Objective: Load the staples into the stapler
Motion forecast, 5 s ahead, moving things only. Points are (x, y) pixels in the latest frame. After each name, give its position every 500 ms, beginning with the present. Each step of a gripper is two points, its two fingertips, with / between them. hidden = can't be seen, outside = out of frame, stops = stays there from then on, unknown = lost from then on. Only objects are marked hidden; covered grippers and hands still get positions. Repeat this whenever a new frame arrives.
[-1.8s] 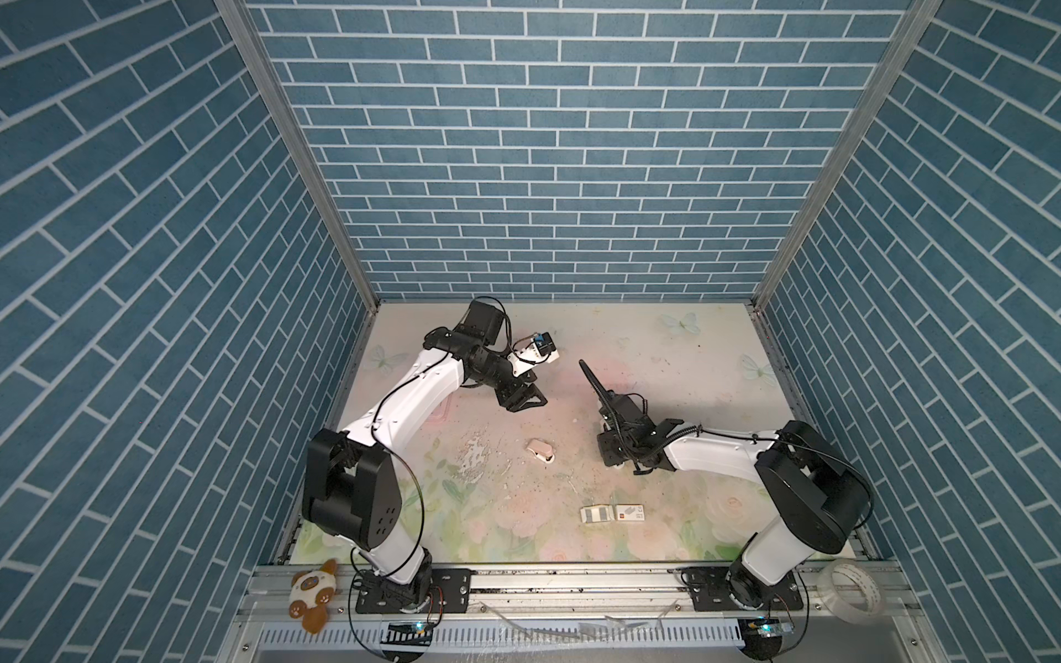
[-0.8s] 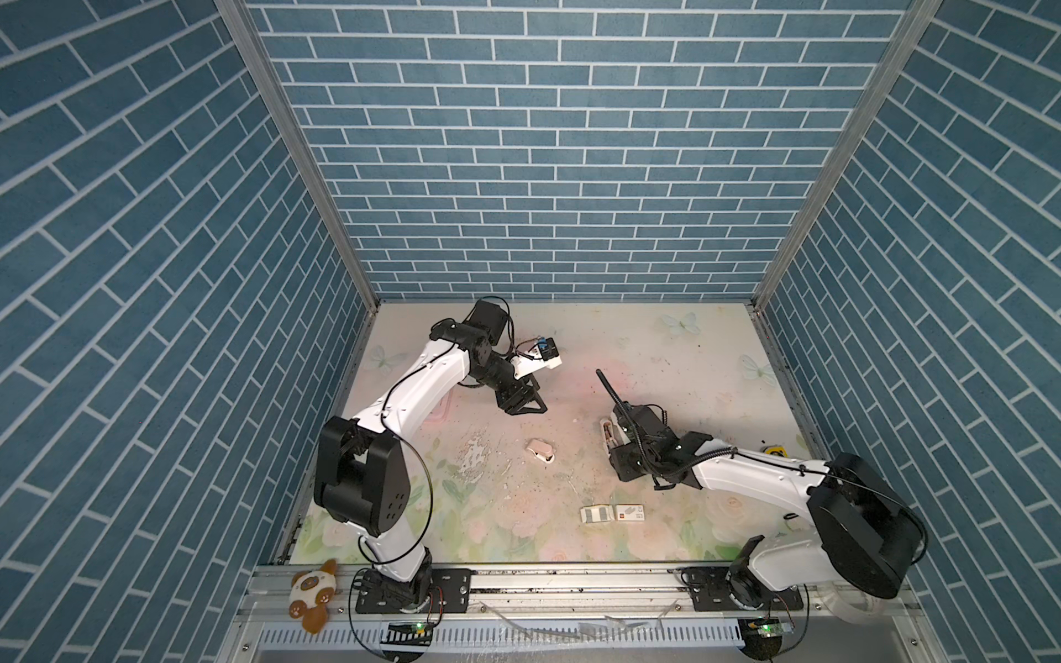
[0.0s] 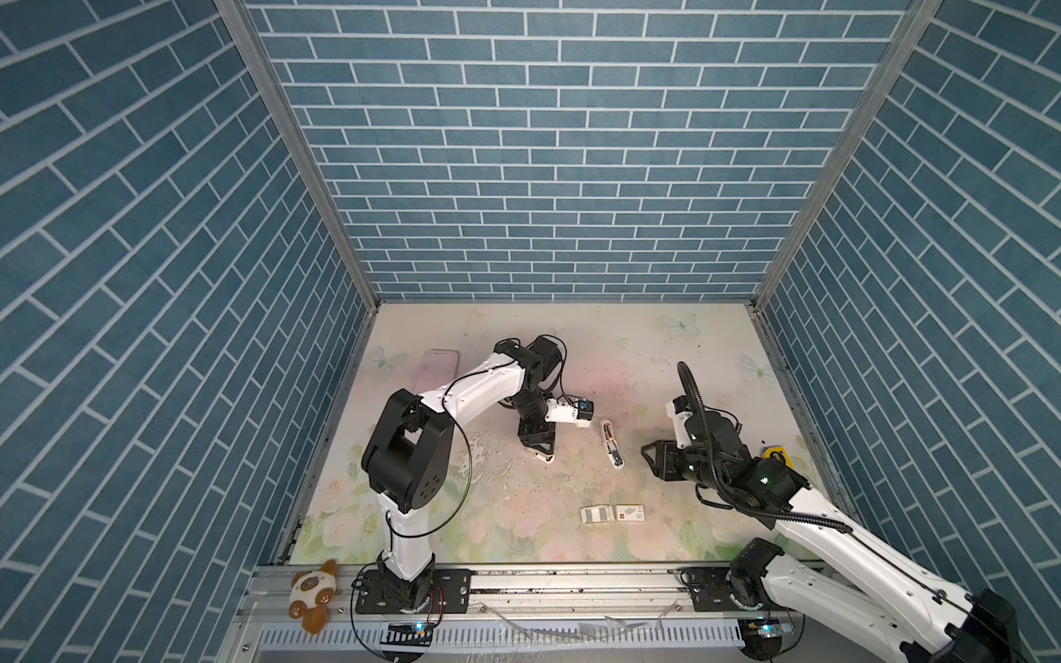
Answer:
small pink stapler: (540, 449) (540, 449) (540, 449) (540, 449) (540, 449) (541, 450) (542, 450) (551, 444) (574, 448) (583, 448) (587, 446)
robot's left gripper: (552, 432)/(550, 453) (549, 443)/(546, 462) (549, 445)/(546, 458) (549, 445)/(546, 462) (548, 446)/(545, 460) (547, 446)/(544, 459) (547, 447)/(545, 457) (557, 435)/(556, 445) (582, 436)/(581, 447) (589, 436)/(589, 447) (595, 434)/(594, 445)
robot's right gripper: (642, 450)/(659, 450) (650, 456)/(665, 459) (648, 454)/(663, 457) (648, 454)/(663, 456) (648, 453)/(662, 456) (647, 453)/(662, 455) (647, 453)/(661, 456) (626, 445)/(637, 446) (607, 450)/(615, 451) (603, 444)/(609, 445) (602, 446)/(608, 447)

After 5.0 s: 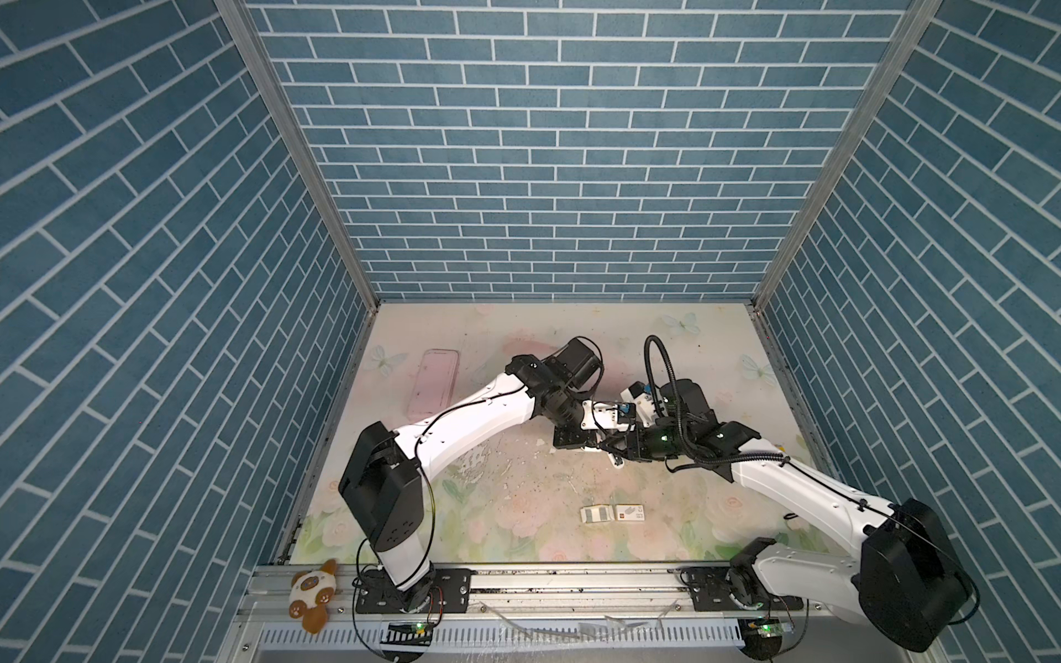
robot's left gripper: (595, 435)/(594, 445) (599, 433)/(599, 444) (603, 433)/(604, 444) (605, 431)/(607, 441) (613, 425)/(615, 436) (621, 420)/(623, 431) (612, 428)/(613, 438) (599, 430)/(600, 441) (592, 412)/(594, 419) (602, 419)/(603, 425) (608, 416)/(608, 421)

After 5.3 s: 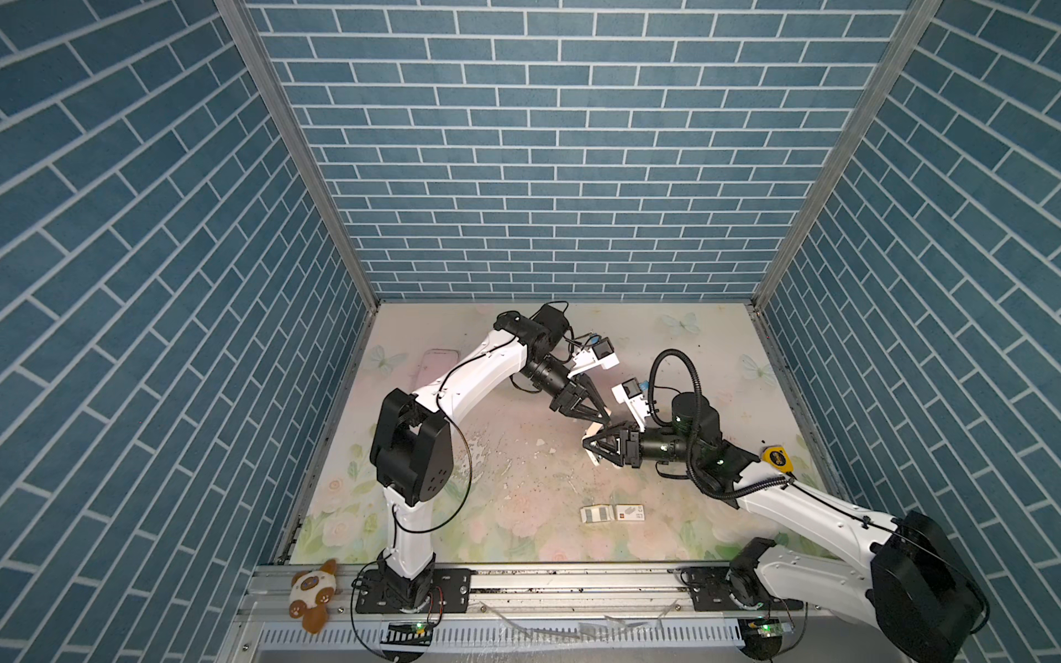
small pink stapler: (594, 441) (594, 437) (595, 434) (592, 433) (575, 445) (565, 450) stops
robot's left gripper: (608, 416)/(608, 421) (607, 416)/(607, 421) (601, 410)/(602, 427) (533, 363)/(547, 379) (503, 350)/(523, 365) (502, 351)/(523, 366) (502, 356)/(522, 371) (500, 353)/(521, 368) (491, 347)/(516, 364) (500, 351)/(523, 368) (510, 355)/(531, 373)
robot's right gripper: (584, 442)/(589, 437) (581, 440)/(584, 437) (583, 438)/(586, 436) (585, 433)/(591, 432) (567, 451)/(575, 448) (560, 454)/(570, 450) (555, 456)/(566, 451) (555, 459)/(569, 452) (565, 462)/(578, 455) (597, 489)/(607, 486) (593, 509)/(603, 506)

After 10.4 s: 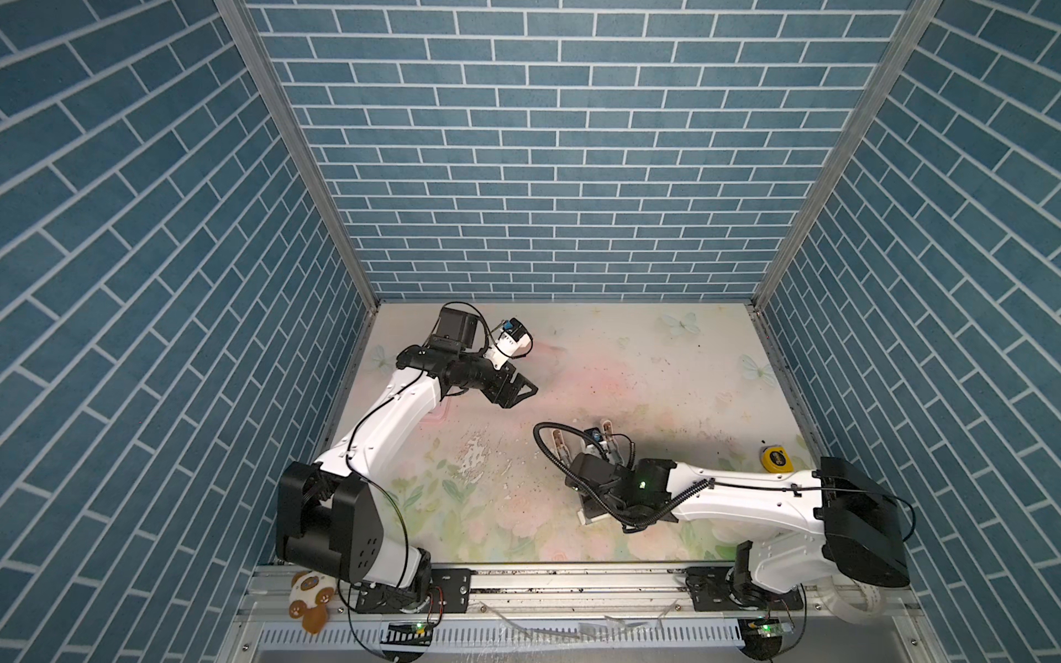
robot's right gripper: (590, 486)/(594, 485) (599, 455)/(603, 454) (610, 447)/(614, 446) (613, 442)/(617, 440) (611, 443)/(615, 441) (612, 445)/(616, 444) stops

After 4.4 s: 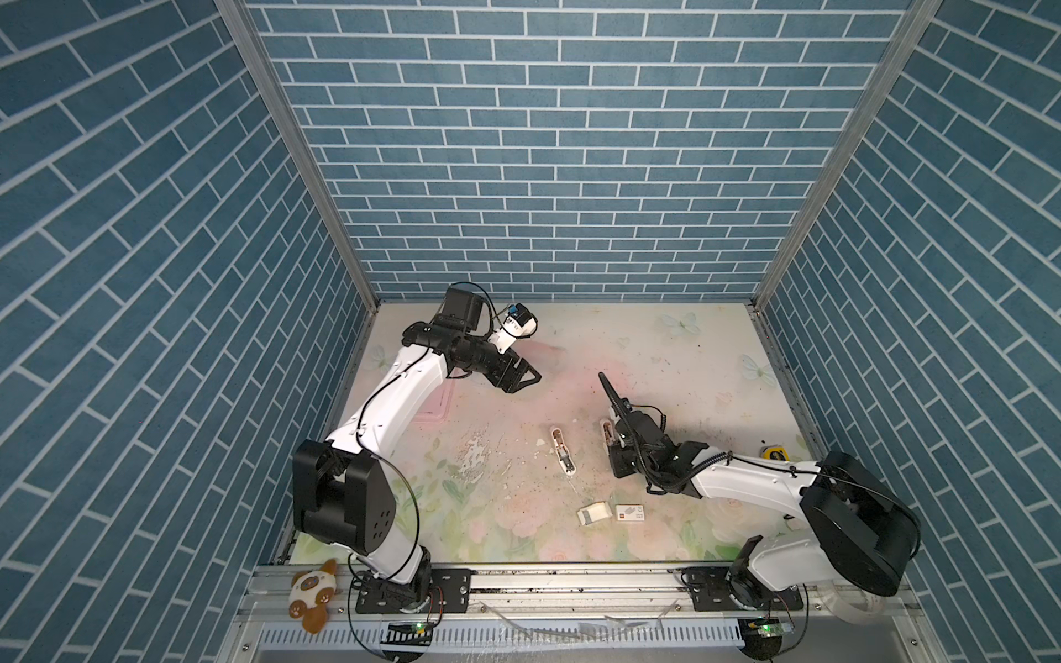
robot's right gripper: (613, 448)/(617, 447) (615, 452)/(618, 450) (615, 452)/(618, 451) (614, 454)/(621, 452) (614, 455)/(623, 452) (619, 446)/(628, 444) (598, 506)/(606, 503) (592, 508)/(599, 505) (588, 512)/(595, 510) stops

